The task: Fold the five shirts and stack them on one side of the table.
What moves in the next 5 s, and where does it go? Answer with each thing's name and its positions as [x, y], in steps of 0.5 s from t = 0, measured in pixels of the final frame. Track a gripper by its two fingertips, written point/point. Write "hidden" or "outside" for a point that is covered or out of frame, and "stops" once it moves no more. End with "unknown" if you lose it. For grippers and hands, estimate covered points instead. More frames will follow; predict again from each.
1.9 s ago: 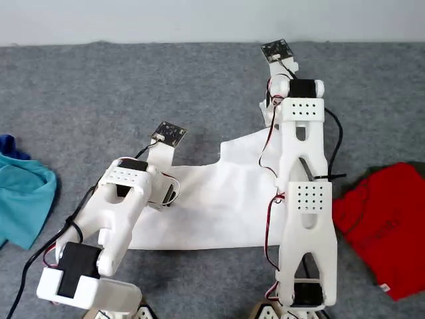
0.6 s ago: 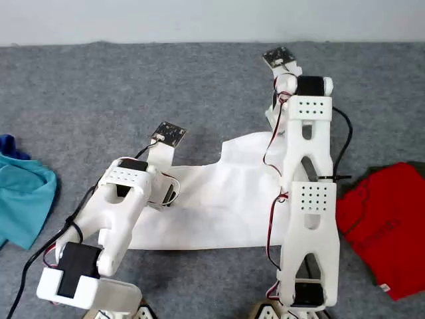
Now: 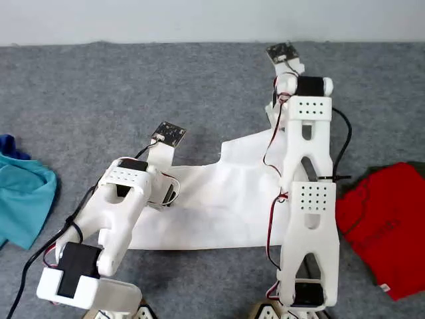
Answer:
white t-shirt: [212, 199] [212, 199] [212, 199] [213, 198] [212, 199] [212, 201] [211, 203] [208, 206] [206, 209] stops
right gripper: [276, 130]/[285, 128] [274, 137]/[288, 134] [278, 142]/[287, 139] [281, 134]/[287, 132] [281, 144]/[287, 143] [278, 160]/[284, 158] [278, 185]/[283, 183] [281, 209]/[286, 206] [281, 220]/[286, 217] [289, 213]/[295, 210] [288, 207]/[298, 204]

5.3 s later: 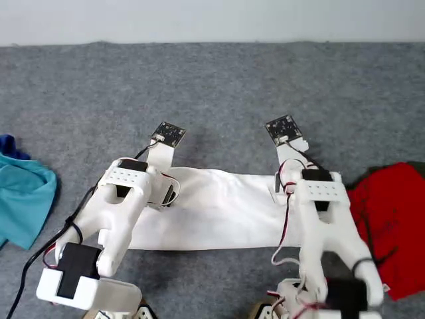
white t-shirt: [207, 209] [209, 207] [208, 207] [208, 207] [208, 207] [208, 207] [208, 207] [207, 207] [187, 204] [193, 208] [204, 207]
left gripper: [160, 205]/[168, 207] [160, 205]/[168, 207] [136, 207]/[147, 208] [111, 209]/[126, 210] [93, 211]/[110, 212] [100, 214]/[112, 216] [107, 218]/[115, 220] [106, 215]/[111, 216] [76, 205]/[80, 207] [99, 197]/[104, 199] [151, 196]/[156, 198]
right gripper: [280, 205]/[295, 201] [286, 181]/[299, 178] [290, 186]/[300, 183] [293, 191]/[302, 188] [296, 195]/[303, 192] [296, 197]/[302, 194] [296, 198]/[302, 195] [296, 199]/[302, 196] [296, 199]/[302, 196] [296, 199]/[302, 196] [310, 201]/[317, 200]

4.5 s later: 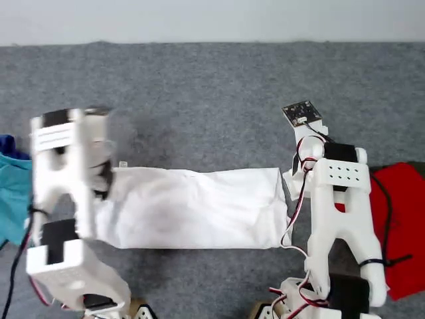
white t-shirt: [193, 208] [204, 207] [216, 206] [223, 205] [211, 203] [191, 206] stops
left gripper: [99, 197]/[104, 199] [151, 196]/[156, 198] [203, 195]/[208, 197] [230, 186]/[234, 188] [155, 159]/[160, 161] [95, 179]/[100, 181] [90, 195]/[96, 197] [86, 200]/[91, 202] [88, 203]/[93, 205] stops
right gripper: [296, 199]/[302, 196] [310, 201]/[317, 200] [325, 203]/[332, 204] [337, 205]/[344, 207] [337, 205]/[344, 207] [331, 205]/[338, 205] [299, 201]/[309, 199] [260, 207]/[276, 199] [235, 226]/[250, 213] [234, 233]/[245, 223] [238, 238]/[245, 232]

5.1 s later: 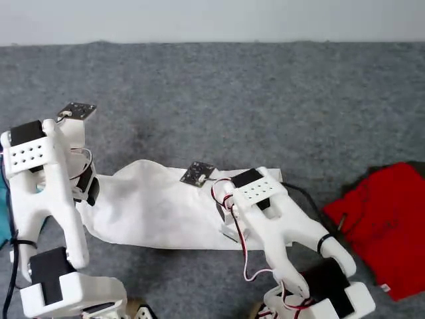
white t-shirt: [188, 207] [184, 201] [193, 200] [210, 203] [210, 203] [210, 200] [211, 189] [211, 177] [204, 100] [218, 62] [224, 96]
left gripper: [88, 204]/[93, 206] [88, 204]/[93, 206] [85, 203]/[93, 206] [97, 191]/[113, 196] [123, 176]/[142, 181] [126, 173]/[143, 177] [125, 144]/[135, 146] [123, 115]/[127, 115] [113, 25]/[118, 25] [104, 22]/[110, 22] [118, 82]/[123, 82]
right gripper: [239, 239]/[245, 233] [238, 208]/[244, 203] [259, 184]/[265, 180] [289, 188]/[295, 185] [286, 206]/[292, 203] [287, 199]/[293, 196] [295, 163]/[301, 160] [302, 128]/[308, 125] [308, 32]/[314, 30] [332, 8]/[339, 7] [333, 65]/[340, 64]

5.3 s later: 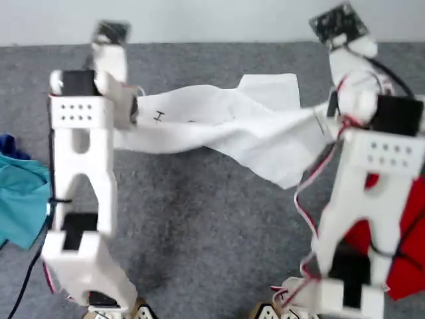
white t-shirt: [226, 126] [217, 146] [219, 163] [221, 172] [219, 171] [219, 166] [218, 161] stops
left gripper: [129, 123]/[135, 124] [112, 181]/[117, 182] [107, 208]/[112, 210] [109, 211]/[114, 213] [117, 189]/[122, 191] [129, 153]/[134, 154] [135, 139]/[139, 140] [136, 133]/[141, 135] [127, 124]/[139, 125] [107, 142]/[124, 144] [105, 182]/[122, 183]
right gripper: [330, 108]/[337, 106] [321, 163]/[328, 161] [333, 199]/[339, 198] [332, 200]/[339, 199] [310, 165]/[316, 163] [303, 133]/[309, 130] [295, 125]/[302, 123] [283, 121]/[295, 116] [279, 110]/[295, 105] [314, 119]/[329, 119] [308, 155]/[324, 156]

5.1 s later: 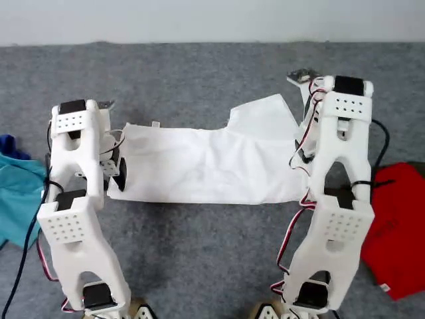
white t-shirt: [216, 159] [216, 159] [217, 160] [217, 161] [221, 181] [218, 202] [212, 204] [212, 209] stops
left gripper: [106, 190]/[122, 191] [107, 192]/[120, 193] [109, 193]/[118, 195] [110, 195]/[116, 197] [108, 205]/[113, 207] [105, 235]/[110, 238] [96, 235]/[100, 237] [91, 231]/[101, 235] [84, 218]/[98, 221] [84, 189]/[99, 190] [103, 197]/[117, 199]
right gripper: [305, 163]/[321, 163] [303, 171]/[316, 172] [302, 180]/[312, 181] [301, 189]/[307, 189] [301, 214]/[307, 215] [300, 237]/[306, 238] [307, 235]/[313, 236] [308, 243]/[317, 243] [313, 219]/[328, 220] [308, 169]/[324, 169] [290, 159]/[306, 159]

